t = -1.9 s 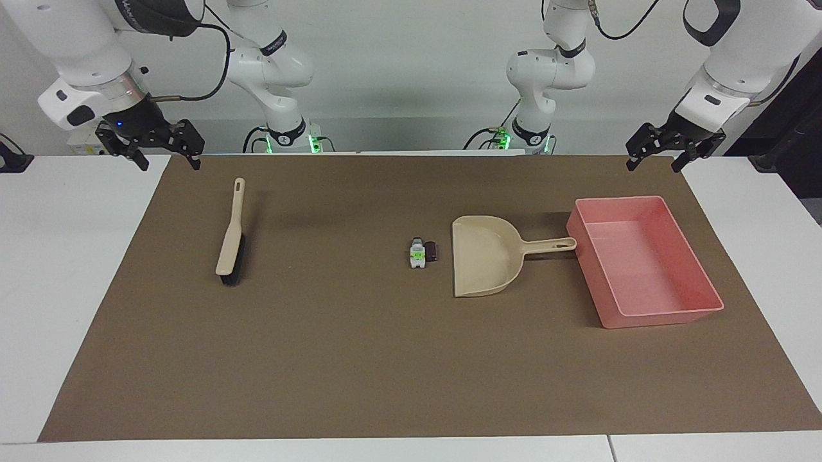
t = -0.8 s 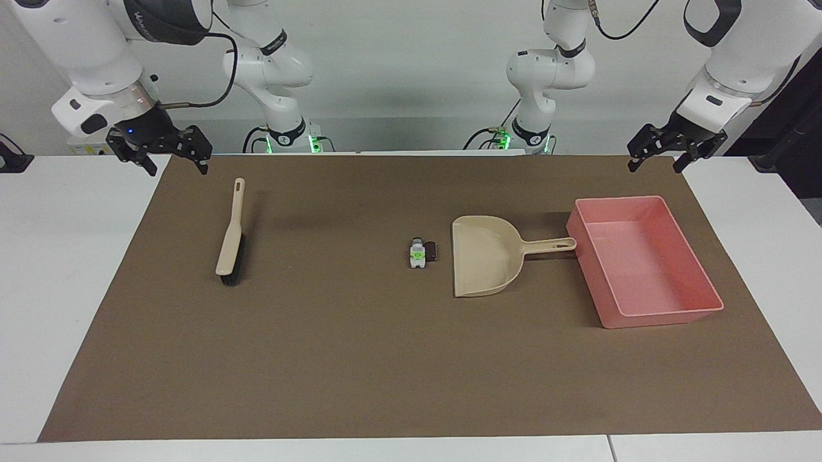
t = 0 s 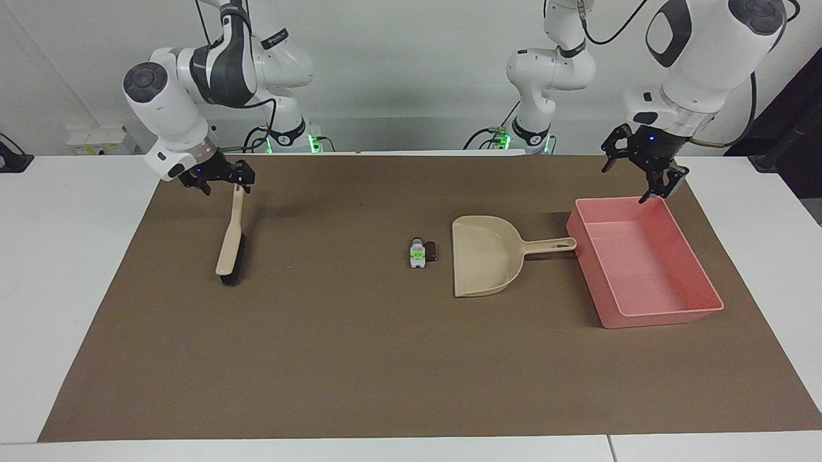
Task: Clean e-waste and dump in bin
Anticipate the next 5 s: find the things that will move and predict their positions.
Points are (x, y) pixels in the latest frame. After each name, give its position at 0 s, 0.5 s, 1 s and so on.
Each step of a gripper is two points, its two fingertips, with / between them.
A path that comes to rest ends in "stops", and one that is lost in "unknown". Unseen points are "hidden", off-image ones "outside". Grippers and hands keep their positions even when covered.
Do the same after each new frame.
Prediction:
beige hand brush: (232, 240) (232, 240) (232, 240) (232, 240) (232, 240) (232, 240) (232, 240) (252, 233) (314, 227) (338, 229) (364, 233)
robot's left gripper: (610, 171)/(645, 198) (579, 199)/(601, 230) (544, 232)/(558, 262) (534, 234)/(546, 262) (529, 233)/(541, 259) (526, 235)/(537, 259) (527, 238)/(538, 260) (527, 241)/(536, 259) (534, 244)/(538, 254) (527, 239)/(530, 249) (520, 235)/(521, 246)
robot's right gripper: (209, 193)/(246, 191) (215, 208)/(249, 208) (223, 207)/(253, 207) (227, 208)/(250, 207) (225, 210)/(247, 209) (231, 211)/(243, 210) (232, 211)/(241, 211) (240, 202)/(249, 201) (308, 194)/(318, 192) (329, 199)/(338, 198) (354, 201)/(363, 200)

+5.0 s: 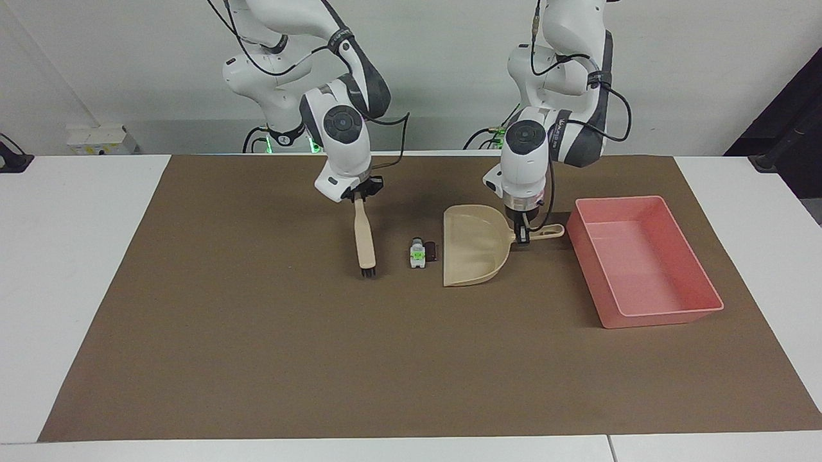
beige hand brush: (363, 232) (377, 241) (391, 244) (407, 238) (422, 240) (436, 236) (445, 232) (440, 231) (371, 234) (287, 242) (241, 247)
beige dustpan: (482, 243) (482, 240) (482, 240) (482, 240) (482, 240) (482, 240) (482, 240) (481, 242) (481, 247) (493, 236) (547, 225)
white and green push-button switch: (417, 254) (417, 254) (417, 254) (421, 253) (436, 255) (448, 251) (457, 249) (459, 253) (461, 258) (471, 247) (527, 237)
dark cylindrical capacitor: (430, 252) (430, 252) (430, 252) (434, 251) (446, 250) (462, 248) (468, 248) (476, 251) (484, 255) (506, 244) (566, 234)
robot's left gripper: (520, 235)/(522, 246) (520, 233)/(521, 244) (520, 233)/(521, 243) (520, 233)/(521, 243) (520, 233)/(521, 243) (520, 233)/(521, 243) (520, 233)/(521, 243) (519, 236)/(521, 246) (522, 241)/(524, 251) (526, 233)/(528, 243) (589, 217)/(593, 229)
robot's right gripper: (353, 201)/(362, 200) (368, 211)/(377, 211) (386, 213)/(395, 212) (400, 209)/(408, 208) (416, 210)/(425, 210) (431, 206)/(440, 206) (442, 204)/(451, 204) (439, 201)/(448, 202) (372, 200)/(382, 199) (280, 205)/(290, 204) (234, 215)/(244, 214)

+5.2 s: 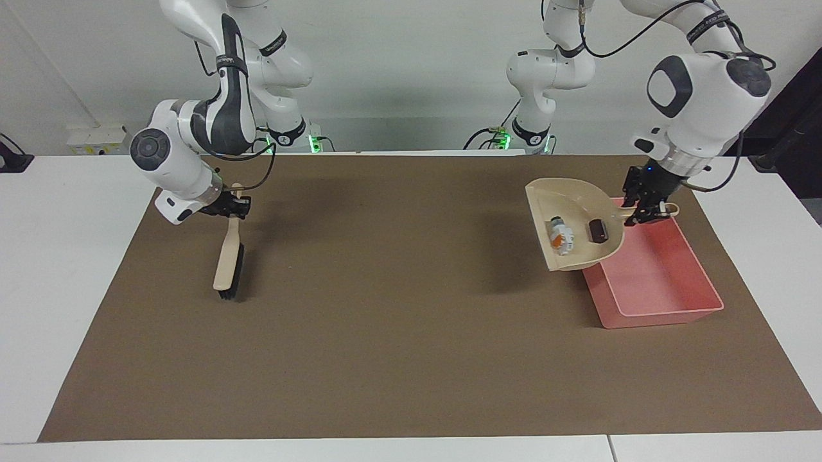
beige dustpan: (579, 222) (654, 219) (677, 222) (678, 228) (681, 215) (638, 209) (544, 223) (499, 242) (492, 253) stops
white and green push-button switch: (561, 235) (641, 233) (659, 238) (624, 268) (626, 296) (629, 303) stops
dark cylindrical capacitor: (598, 231) (672, 223) (673, 227) (627, 262) (612, 275) stops
robot's left gripper: (623, 213)/(628, 224) (703, 200)/(712, 211) (730, 201)/(737, 212) (729, 204)/(737, 215) (738, 187)/(746, 199) (693, 185)/(700, 197) (592, 209)/(595, 221) (538, 229)/(540, 240) (531, 241)/(533, 252) stops
robot's right gripper: (233, 217)/(242, 217) (230, 218)/(239, 218) (228, 220)/(237, 221) (228, 221)/(237, 221) (220, 221)/(242, 221) (202, 219)/(238, 219) (181, 214)/(221, 214) (153, 183)/(199, 184) (129, 163)/(178, 165) (135, 172)/(184, 173) (138, 171)/(186, 173)

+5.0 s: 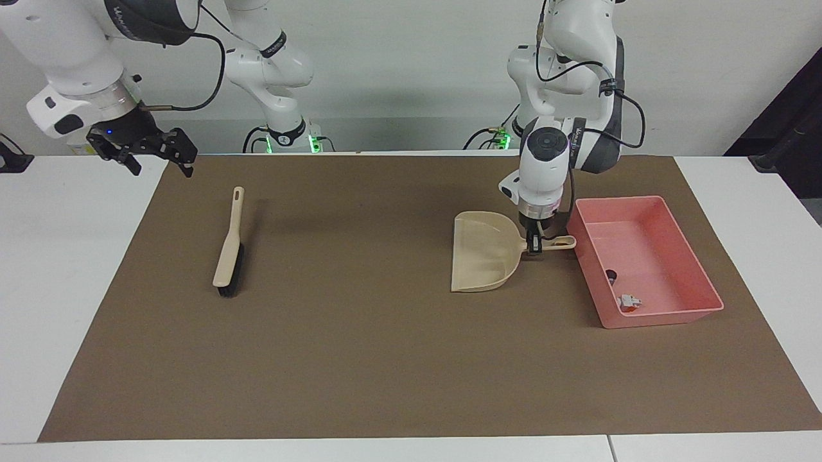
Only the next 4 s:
robot's left gripper: (531, 245)/(532, 255) (530, 242)/(532, 253) (529, 231)/(538, 254) (560, 196)/(591, 217) (580, 201)/(618, 205) (632, 172)/(674, 174) (648, 164)/(689, 164) stops

